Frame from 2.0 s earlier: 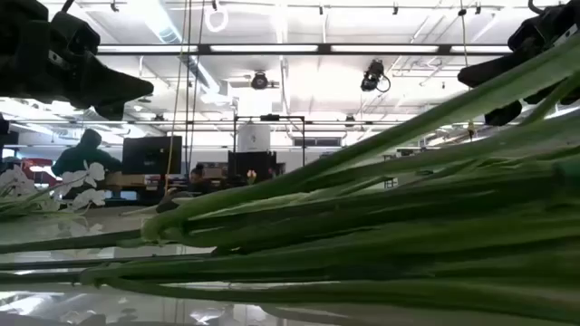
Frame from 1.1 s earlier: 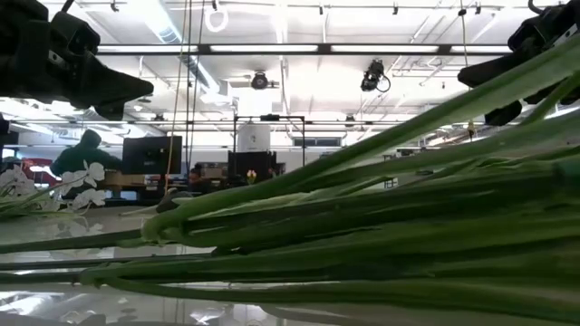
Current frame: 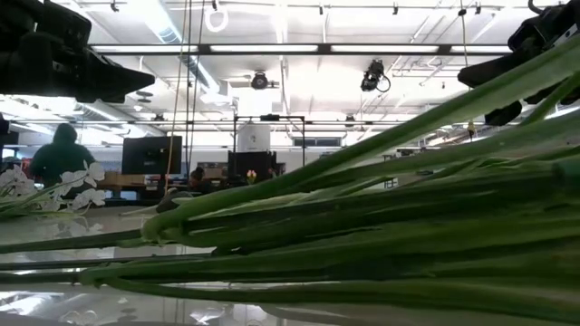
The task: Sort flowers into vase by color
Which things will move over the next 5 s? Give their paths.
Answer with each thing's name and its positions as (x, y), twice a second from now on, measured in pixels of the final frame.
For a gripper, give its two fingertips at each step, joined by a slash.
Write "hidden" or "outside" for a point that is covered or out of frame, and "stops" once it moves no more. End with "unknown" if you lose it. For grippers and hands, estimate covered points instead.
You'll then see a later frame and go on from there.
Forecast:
robot's left gripper: (152, 81)/(151, 80) (152, 79)/(151, 78) (158, 97)/(158, 94) (158, 93)/(158, 90) (157, 44)/(157, 41) (188, 54)/(190, 43) (193, 64)/(196, 48) (193, 63)/(195, 49) (193, 65)/(195, 50) (188, 77)/(191, 64) (187, 79)/(192, 68)
robot's right gripper: (464, 74)/(461, 78) (464, 74)/(461, 78) (463, 51)/(460, 56) (443, 76)/(443, 81) (417, 53)/(420, 64) (422, 116)/(434, 122) (423, 159)/(437, 162) (431, 197)/(445, 198) (421, 194)/(434, 195) (363, 163)/(374, 169) (312, 170)/(319, 172)

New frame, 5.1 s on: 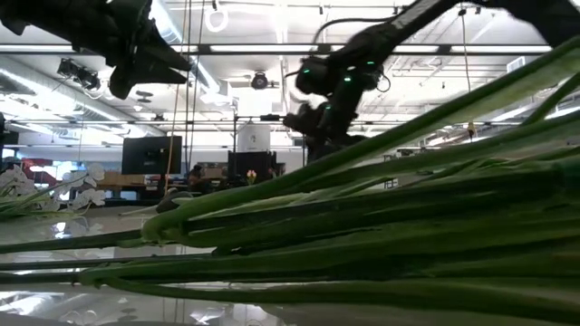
flower with long dark green stem: hidden hidden hidden hidden hidden hidden (273, 144) (248, 34) (242, 16) stops
robot's left gripper: (187, 80)/(191, 69) (184, 86)/(189, 75) (184, 86)/(189, 75) (184, 86)/(189, 74) (183, 88)/(188, 76) (182, 91)/(187, 79) (185, 85)/(191, 72) (209, 28)/(215, 5) outside outside outside
robot's right gripper: (311, 173)/(318, 175) (296, 192)/(302, 192) (294, 200)/(301, 200) (330, 200)/(333, 199) (342, 209)/(344, 207) (345, 213)/(346, 213) (320, 139)/(320, 139) (273, 32)/(273, 32) (247, 2)/(247, 2) (247, 17)/(247, 17) (238, 5)/(239, 5)

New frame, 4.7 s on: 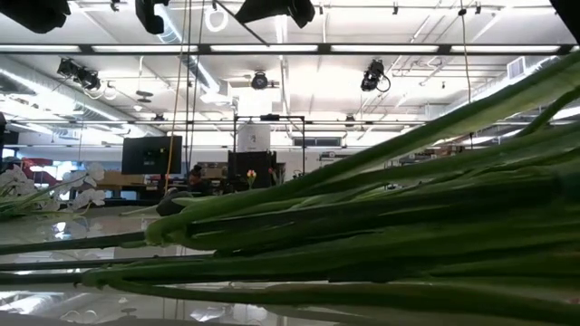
flower with long dark green stem: (239, 19) (236, 13) (237, 15) (238, 16) (229, 24) (219, 35) (213, 46) (217, 49) hidden hidden hidden
robot's left gripper: outside outside outside outside outside outside outside (220, 0)/(220, 0) outside outside outside
robot's right gripper: (246, 17)/(246, 17) (238, 4)/(238, 4) (240, 7)/(240, 8) (240, 6)/(240, 6) (260, 5)/(264, 11) outside/(346, 2) outside outside outside stops

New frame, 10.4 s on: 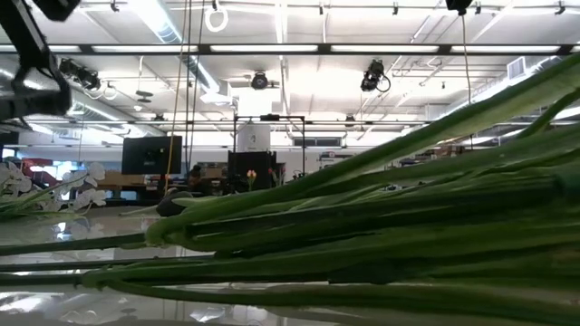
pale flower bud with green stem: (134, 213) (134, 213) (134, 213) (134, 213) (134, 213) (134, 213) (135, 198) (140, 150) (141, 88) (100, 40) (47, 24)
robot's left gripper: outside outside (179, 90)/(189, 84) (152, 164)/(165, 163) (148, 201)/(169, 202) (152, 215)/(167, 215) (164, 200)/(165, 199) (168, 148)/(168, 148) (159, 89)/(159, 89) (133, 38)/(134, 38) outside

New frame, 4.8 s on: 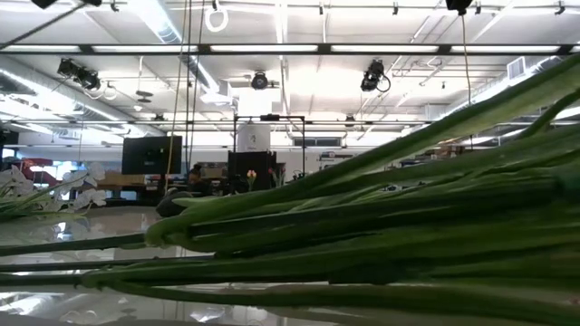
robot's left gripper: (102, 6)/(102, 5) outside outside outside outside outside outside outside outside outside outside

